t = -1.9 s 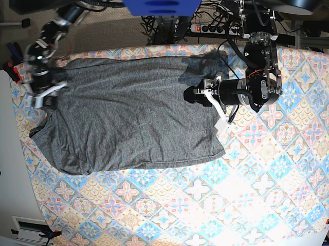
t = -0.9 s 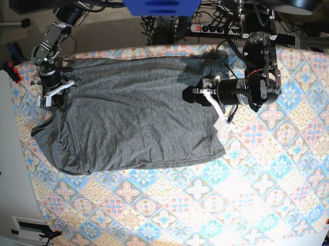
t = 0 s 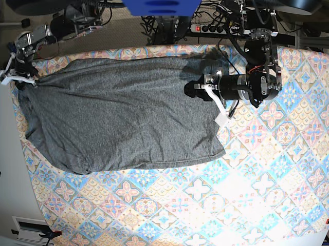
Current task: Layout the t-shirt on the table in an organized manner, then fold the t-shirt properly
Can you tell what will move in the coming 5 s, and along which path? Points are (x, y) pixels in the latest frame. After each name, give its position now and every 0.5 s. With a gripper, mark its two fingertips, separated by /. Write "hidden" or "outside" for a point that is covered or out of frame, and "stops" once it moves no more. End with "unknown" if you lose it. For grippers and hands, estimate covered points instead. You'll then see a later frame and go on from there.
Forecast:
robot's left gripper: (197, 105)/(191, 105) (197, 105)/(191, 105) (200, 101)/(194, 101) (204, 102)/(197, 102) (202, 96)/(195, 94) (220, 100)/(212, 97) (220, 102)/(212, 99) (220, 102)/(212, 99) (213, 91)/(205, 88) (224, 84)/(217, 84) (228, 58)/(221, 58)
robot's right gripper: (24, 85)/(24, 85) (21, 85)/(21, 84) (13, 92)/(9, 87) (11, 93)/(7, 89) (12, 88)/(8, 84) (20, 77)/(13, 71) (33, 84)/(24, 77) (42, 83)/(35, 76) (45, 85)/(38, 78) (52, 92)/(44, 85) (52, 91)/(44, 85)

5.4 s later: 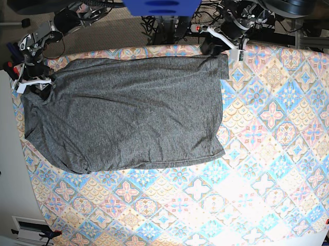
grey t-shirt: (125, 113) (125, 113) (125, 114) (125, 113) (125, 112) (124, 113) (122, 114) (122, 115) (122, 120) (122, 124) (122, 123)
robot's left gripper: (214, 63)/(207, 62) (216, 65)/(210, 65) (204, 77)/(197, 77) (201, 83)/(200, 83) (204, 72)/(203, 72) (204, 78)/(204, 78) (210, 85)/(209, 85) (198, 97)/(197, 97) (203, 101)/(203, 101) (210, 101)/(210, 101) (214, 97)/(214, 97)
robot's right gripper: (52, 91)/(44, 85) (52, 91)/(44, 85) (52, 91)/(44, 85) (48, 87)/(48, 87) (42, 82)/(41, 81) (28, 82)/(28, 81) (36, 87)/(36, 86) (35, 93)/(34, 93) (46, 104)/(45, 103) (41, 110)/(41, 110) (37, 101)/(37, 101)

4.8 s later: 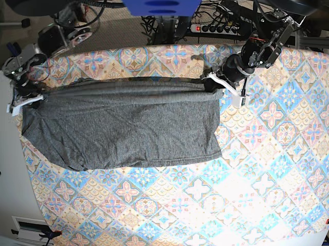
robot's left gripper: (213, 99)/(212, 100) (214, 98)/(213, 98) (215, 97)/(214, 97) (217, 93)/(208, 94) (214, 93)/(205, 94) (214, 91)/(206, 92) (212, 92)/(203, 93) (205, 104)/(196, 104) (202, 126)/(193, 124) (206, 122)/(197, 122) (206, 110)/(196, 110)
robot's right gripper: (38, 101)/(38, 101) (37, 101)/(36, 101) (36, 110)/(35, 110) (37, 112)/(31, 108) (27, 101)/(20, 97) (34, 99)/(27, 95) (33, 100)/(26, 96) (14, 110)/(7, 106) (34, 138)/(26, 135) (31, 141)/(24, 137) (23, 105)/(12, 100)

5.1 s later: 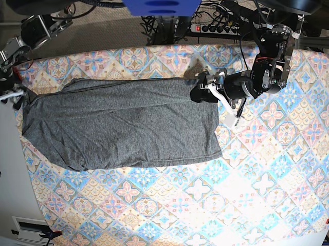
grey t-shirt: (123, 123) (123, 123) (123, 123) (123, 123) (123, 123) (122, 123) (121, 123) (124, 115) (125, 104) (126, 100) (127, 99)
robot's left gripper: (205, 110)/(196, 110) (206, 110)/(196, 110) (209, 100)/(194, 101) (230, 93)/(219, 98) (225, 92)/(214, 96) (216, 99)/(204, 102) (202, 97)/(200, 97) (210, 77)/(208, 78) (216, 70)/(214, 71) (222, 69)/(220, 70) (223, 70)/(221, 70)
robot's right gripper: (22, 105)/(11, 99) (36, 103)/(27, 96) (41, 99)/(32, 92) (42, 99)/(33, 92) (42, 99)/(32, 92) (42, 99)/(33, 92) (38, 93)/(37, 93) (39, 86)/(39, 86) (32, 72)/(31, 71) (29, 65)/(28, 64) (33, 67)/(25, 62)

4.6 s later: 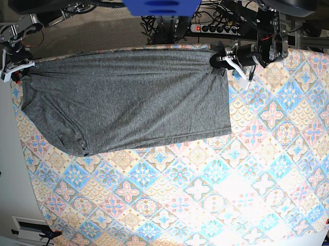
robot's left gripper: (221, 67)/(220, 67) (224, 71)/(222, 71) (228, 77)/(226, 78) (215, 71)/(213, 73) (214, 87)/(212, 88) (211, 74)/(209, 75) (214, 73)/(207, 75) (227, 71)/(219, 72) (232, 81)/(224, 82) (240, 84)/(231, 86) (252, 99)/(244, 101)
robot's right gripper: (29, 65)/(28, 64) (33, 67)/(25, 62) (34, 70)/(26, 65) (35, 71)/(26, 66) (35, 71)/(26, 66) (35, 71)/(26, 66) (35, 71)/(27, 67) (37, 73)/(28, 70) (37, 74)/(28, 70) (37, 74)/(28, 70) (37, 77)/(29, 73)

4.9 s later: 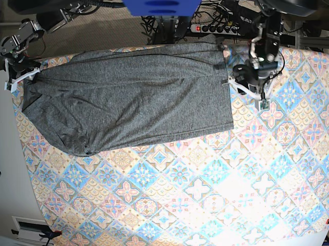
robot's left gripper: (252, 97)/(244, 98) (236, 119)/(235, 119) (236, 119)/(236, 119) (235, 120)/(234, 120) (230, 119)/(229, 119) (228, 115)/(228, 115) (228, 115)/(228, 115) (228, 116)/(228, 116) (228, 116)/(228, 116) (230, 120)/(229, 120) (234, 130)/(227, 132)
robot's right gripper: (37, 74)/(28, 70) (38, 82)/(29, 78) (21, 80)/(12, 76) (26, 95)/(11, 90) (52, 137)/(36, 135) (59, 150)/(46, 148) (71, 143)/(57, 143) (64, 130)/(60, 130) (60, 130)/(60, 129) (35, 132)/(35, 132) (37, 125)/(36, 125)

